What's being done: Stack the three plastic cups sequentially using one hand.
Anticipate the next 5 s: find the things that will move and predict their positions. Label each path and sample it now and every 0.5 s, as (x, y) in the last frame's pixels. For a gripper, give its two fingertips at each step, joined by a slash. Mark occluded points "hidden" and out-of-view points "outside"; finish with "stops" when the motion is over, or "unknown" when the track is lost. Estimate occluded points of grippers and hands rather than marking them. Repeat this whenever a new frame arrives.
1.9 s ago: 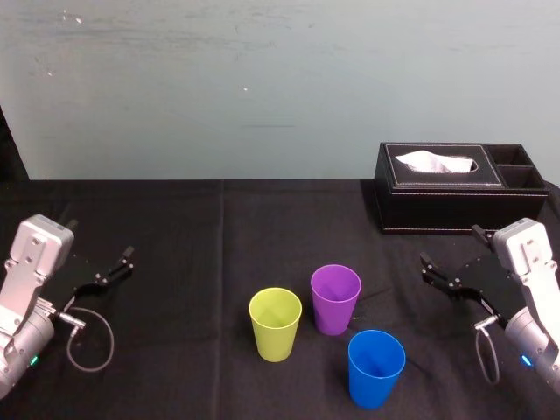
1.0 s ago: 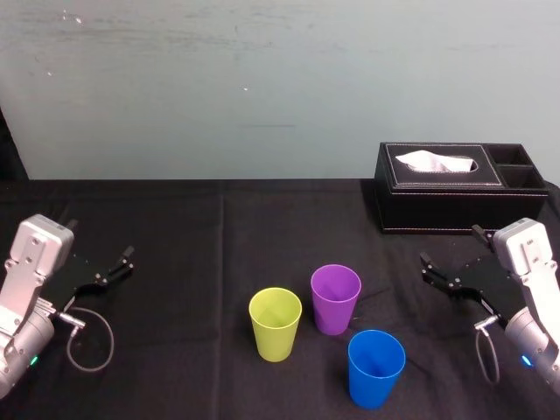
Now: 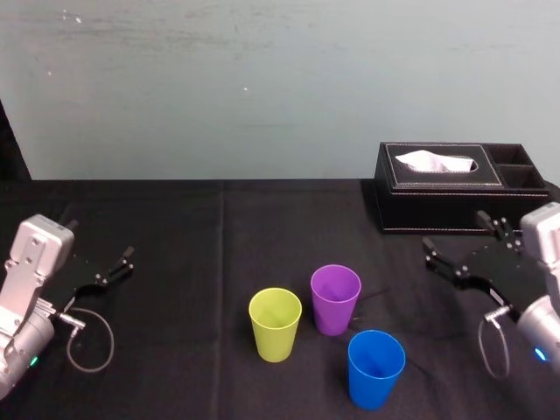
blue plastic cup: (375, 367) (375, 367) (375, 367) (375, 367) (375, 367) (375, 367) (375, 367) (376, 367) (377, 365) (367, 340) (329, 288)
robot's right gripper: (427, 239)/(476, 215) (431, 312)/(476, 284) (415, 400)/(455, 361) (383, 407)/(423, 369) (367, 400)/(407, 364) (353, 388)/(395, 354) (346, 381)/(388, 348) (347, 381)/(388, 349) (353, 376)/(382, 353) (344, 359)/(373, 332) (310, 300)/(337, 272)

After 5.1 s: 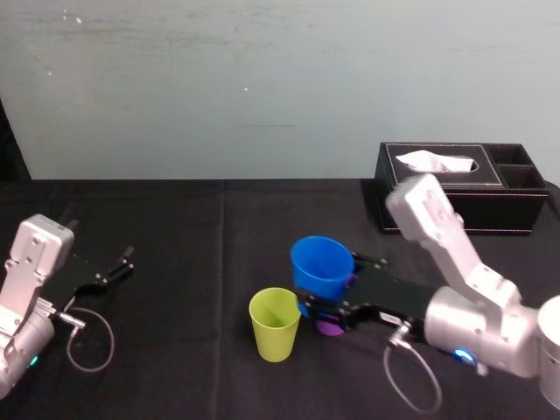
blue plastic cup: (320, 276) (285, 264) (280, 270) (274, 276) (272, 280) (271, 284) (272, 290) (272, 297) (273, 305) (274, 309) (275, 314)
robot's right gripper: (298, 291)/(325, 263) (264, 279)/(291, 252) (256, 284)/(282, 257) (253, 290)/(279, 263) (251, 295)/(277, 268) (252, 298)/(277, 271) (253, 305)/(278, 276) (254, 313)/(279, 284) (252, 314)/(280, 282) (250, 314)/(286, 273) (278, 269)/(320, 231)

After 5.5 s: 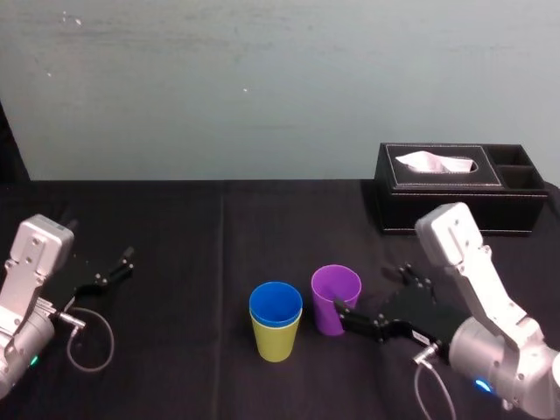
purple plastic cup: (335, 298) (335, 298) (335, 298) (335, 298) (335, 298) (335, 298) (335, 298) (333, 298) (335, 284) (335, 250) (314, 249)
robot's right gripper: (336, 301)/(381, 269) (348, 337)/(392, 311) (335, 335)/(379, 309) (328, 322)/(372, 299) (316, 315)/(359, 292) (309, 313)/(352, 289) (306, 311)/(349, 287) (312, 307)/(344, 289) (316, 296)/(347, 278) (313, 260)/(345, 241) (292, 264)/(322, 240)

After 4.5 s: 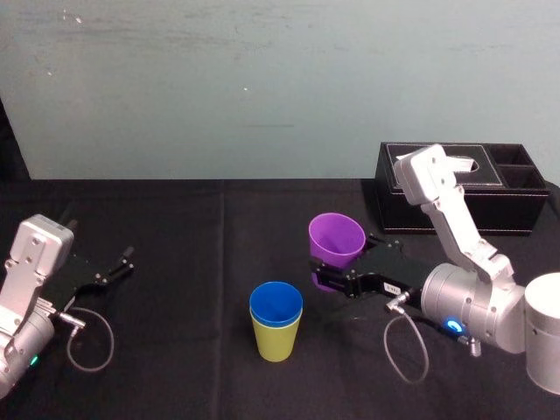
purple plastic cup: (335, 250) (314, 249) (288, 270) (283, 277) (279, 274) (276, 271) (275, 275) (275, 279) (275, 282) (276, 294) (276, 309)
robot's right gripper: (313, 260)/(345, 241) (292, 264)/(322, 240) (268, 285)/(296, 258) (263, 292)/(291, 266) (259, 290)/(286, 264) (256, 285)/(284, 259) (256, 286)/(283, 261) (255, 291)/(282, 267) (255, 295)/(283, 271) (252, 299)/(288, 267) (251, 287)/(289, 252)

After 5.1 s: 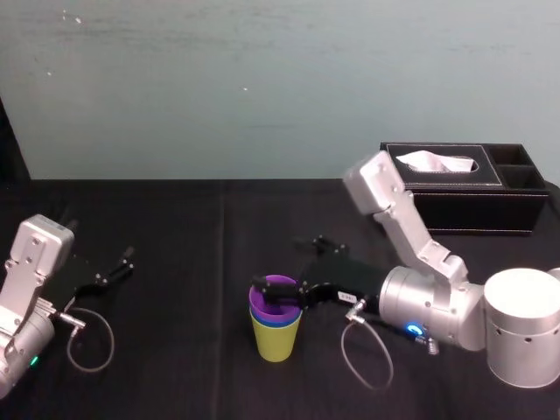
robot's right gripper: (255, 276)/(295, 242) (325, 243)/(373, 227) (361, 277)/(410, 267) stops

